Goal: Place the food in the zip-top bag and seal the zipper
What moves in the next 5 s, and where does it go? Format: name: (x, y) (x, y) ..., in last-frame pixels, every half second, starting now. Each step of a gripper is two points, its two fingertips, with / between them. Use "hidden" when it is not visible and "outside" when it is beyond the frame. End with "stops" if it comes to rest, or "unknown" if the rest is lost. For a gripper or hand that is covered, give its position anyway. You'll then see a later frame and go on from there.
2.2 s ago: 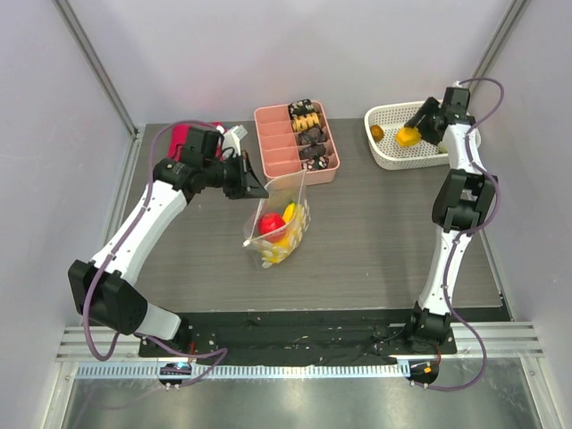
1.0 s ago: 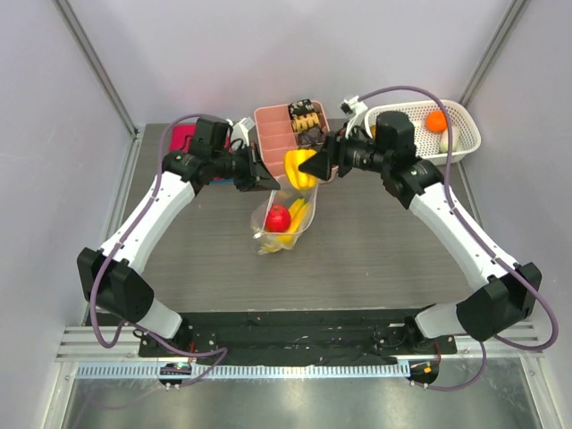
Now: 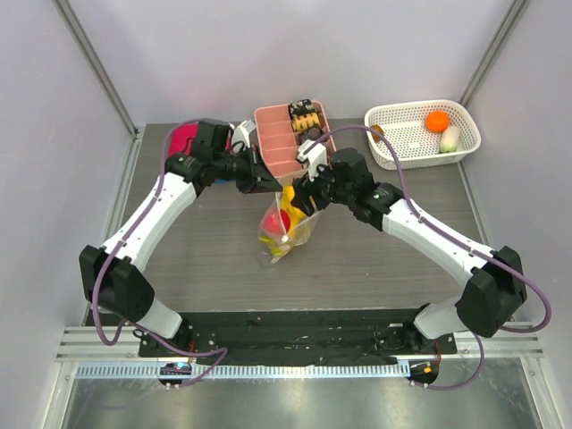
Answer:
clear dotted zip-top bag: (287, 219) (286, 214) (284, 214) (281, 215) (277, 215) (273, 214) stops
yellow bell pepper: (295, 202) (291, 207) (290, 207) (289, 207) (286, 207) (284, 206) stops
white radish with leaves: (449, 140) (449, 140) (449, 140) (449, 140) hidden hidden hidden (436, 152) stops
red apple: (277, 222) (273, 223) (272, 223) (271, 223) (267, 222) (265, 221) stops
left gripper: (282, 188)/(282, 190) (280, 188)/(279, 191) (279, 189)/(278, 192) (279, 190)/(278, 192) (277, 193)/(276, 195) (275, 195)/(274, 198) (274, 195)/(273, 198) stops
right gripper: (292, 201)/(308, 214) (305, 162)/(322, 179) (361, 143)/(378, 153) (423, 127)/(439, 131) (421, 130)/(436, 133) (421, 131)/(434, 134) (422, 133)/(433, 138) (422, 140)/(432, 144) (424, 130)/(437, 136) stops

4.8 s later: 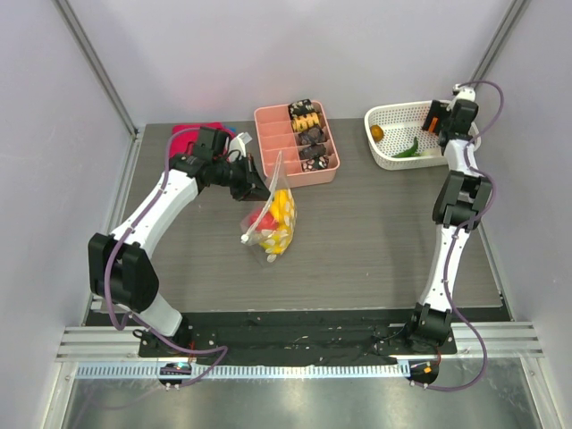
clear dotted zip-top bag: (272, 214) (272, 214) (272, 214) (272, 214) (272, 212) (286, 210) (289, 209) (298, 211) (305, 213) stops
yellow bell pepper: (282, 206) (282, 206) (281, 205) (280, 205) (282, 204) (292, 206) (299, 207) (305, 210) (310, 210) stops
orange fruit: (438, 122) (438, 124) (438, 124) (438, 120) (444, 97) (436, 66) (399, 95) (332, 146) (318, 185) (307, 219) (303, 233)
red apple: (263, 221) (263, 221) (263, 221) (263, 220) (264, 219) (273, 221) (276, 214) (281, 217) stops
yellow banana bunch: (277, 236) (277, 236) (277, 236) (277, 236) (278, 235) (281, 236) (282, 232) stops
left gripper: (270, 196)/(269, 199) (269, 195)/(268, 198) (267, 194)/(266, 198) (267, 193)/(266, 196) (270, 191)/(269, 194) (281, 187)/(280, 189) (292, 186)/(291, 189) stops
right gripper: (423, 129)/(438, 135) (421, 131)/(434, 138) (422, 131)/(434, 137) (423, 129)/(436, 134) (430, 110)/(442, 116) (422, 74)/(437, 88) (386, 105)/(408, 121) (323, 159)/(347, 171) (310, 196)/(334, 203) (303, 209)/(324, 212) (343, 167)/(365, 172)

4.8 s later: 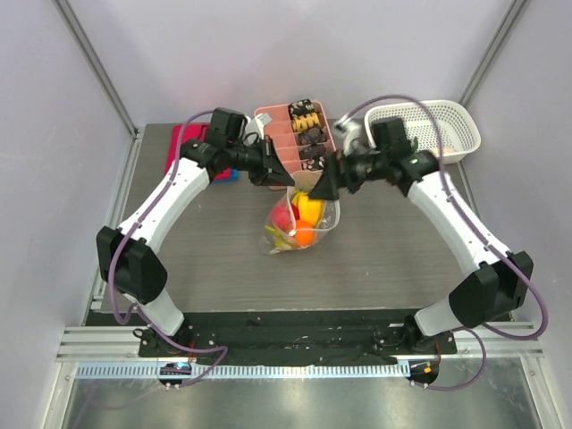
clear dotted zip-top bag: (302, 214) (303, 213) (300, 212) (296, 211) (293, 210) (290, 210) (295, 211) stops
orange fruit: (303, 233) (303, 232) (301, 231) (298, 230) (295, 228) (293, 227) (297, 230) stops
white radish with leaves: (436, 152) (436, 152) (432, 150) (428, 146) (430, 141) (433, 139) (434, 136) (430, 115) (388, 131) (334, 187) (318, 196)
brown kiwi: hidden (377, 132) (379, 133) (380, 134) (381, 139) (382, 143) (382, 143) (382, 143) (382, 143) hidden (382, 143)
right gripper: (309, 196)/(331, 198) (404, 117)/(427, 124) (411, 141)/(430, 142) (414, 154)/(429, 152) (415, 141)/(431, 142) (420, 138)/(434, 141) (421, 140)/(435, 143) (416, 112)/(432, 122) (373, 124)/(395, 136) (316, 181)/(341, 185) (299, 189)/(325, 193)

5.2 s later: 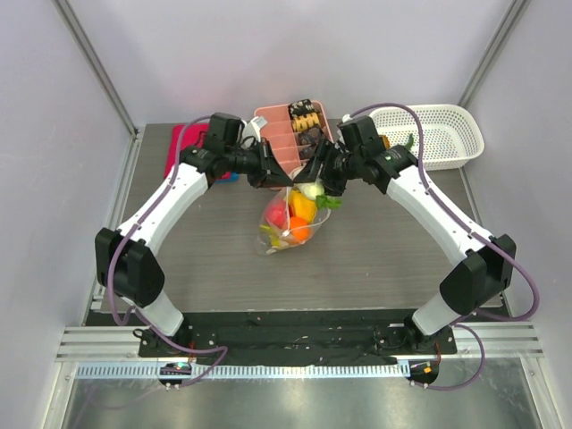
white radish with leaves: (314, 191) (306, 196) (299, 199) (293, 200) (292, 202) (288, 204) (282, 207) stops
brown kiwi: (382, 143) (382, 143) (382, 143) (382, 143) (382, 143) (382, 143) (383, 144) (389, 145) (359, 137) (316, 139) (298, 184)
left gripper: (293, 183)/(292, 186) (291, 183)/(290, 185) (287, 181)/(286, 184) (283, 182)/(282, 185) (283, 183)/(282, 186) (283, 184)/(282, 187) (282, 184)/(282, 187) (282, 182)/(281, 185) stops
right gripper: (295, 181)/(322, 189) (290, 176)/(317, 190) (304, 163)/(329, 177) (373, 123)/(392, 135) (380, 129)/(397, 138) (384, 135)/(400, 139) (379, 141)/(394, 145) (382, 145)/(397, 149) (352, 142)/(369, 147) (309, 147)/(329, 154) (289, 188)/(307, 189)

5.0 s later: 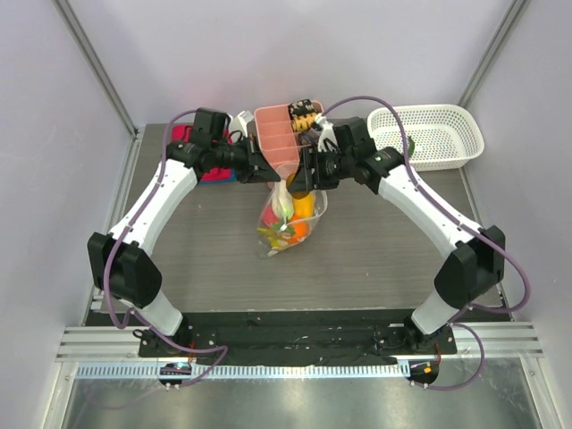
green chili pepper: (407, 151) hidden (407, 151) (407, 151) (405, 150) (380, 139) (356, 129) (330, 135) (306, 177) (299, 176) (295, 193)
right gripper: (289, 189)/(307, 189) (284, 171)/(308, 173) (377, 127)/(398, 133) (405, 144)/(418, 146) (400, 145)/(410, 149) (375, 132)/(386, 140) (351, 119)/(363, 131) (325, 124)/(337, 138) (303, 166)/(311, 177) (298, 164)/(305, 176) (294, 176)/(301, 187)

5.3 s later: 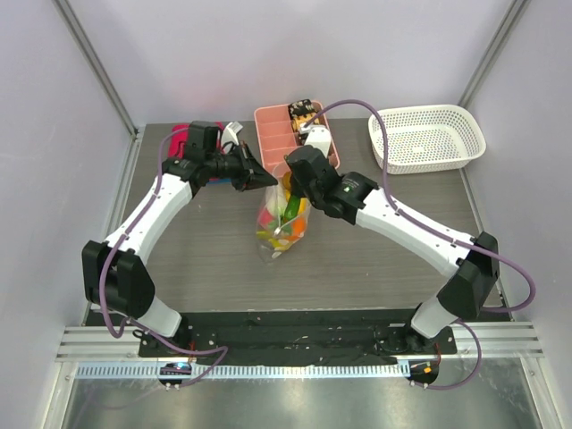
clear dotted zip-top bag: (284, 212) (285, 211) (284, 209) (281, 209) (284, 210) (292, 217) (302, 227) (310, 234) stops
yellow bell pepper: (297, 204) (298, 204) (294, 203) (293, 203) (294, 206) (304, 215) (318, 227) (328, 235) stops
orange fruit: (294, 226) (295, 228) (291, 228) (289, 228) (292, 230) (297, 237) (303, 246) (307, 253) stops
white radish with leaves: (276, 205) (277, 205) (274, 205) (273, 205) (276, 208) (281, 213) (288, 220) (293, 224) stops
brown kiwi: (291, 181) hidden (293, 181) (292, 181) (294, 183) (301, 190) (312, 201) (319, 207) stops
green chili pepper: (292, 202) (290, 204) (287, 204) (285, 203) (289, 206) (295, 211) (301, 218) (306, 223) stops
red apple: (271, 217) (271, 216) (270, 215) (268, 215) (271, 217) (280, 226) (292, 238) (301, 247) stops
yellow banana bunch: (278, 236) (278, 236) (277, 236) (276, 236) (279, 237) (291, 244) (308, 255) (320, 263) stops
left gripper: (278, 181)/(277, 184) (276, 180)/(275, 183) (274, 180)/(273, 182) (273, 183)/(272, 185) (278, 186)/(277, 189) (272, 198)/(275, 206) (259, 215)/(267, 231) (255, 232)/(267, 250) (268, 232)/(277, 244) (276, 233)/(283, 242) (276, 233)/(283, 247)
right gripper: (291, 183)/(299, 193) (279, 198)/(295, 201) (307, 182)/(325, 186) (302, 189)/(318, 192) (301, 195)/(309, 198) (306, 202)/(309, 205) (312, 211)/(315, 213) (317, 216)/(319, 219) stops

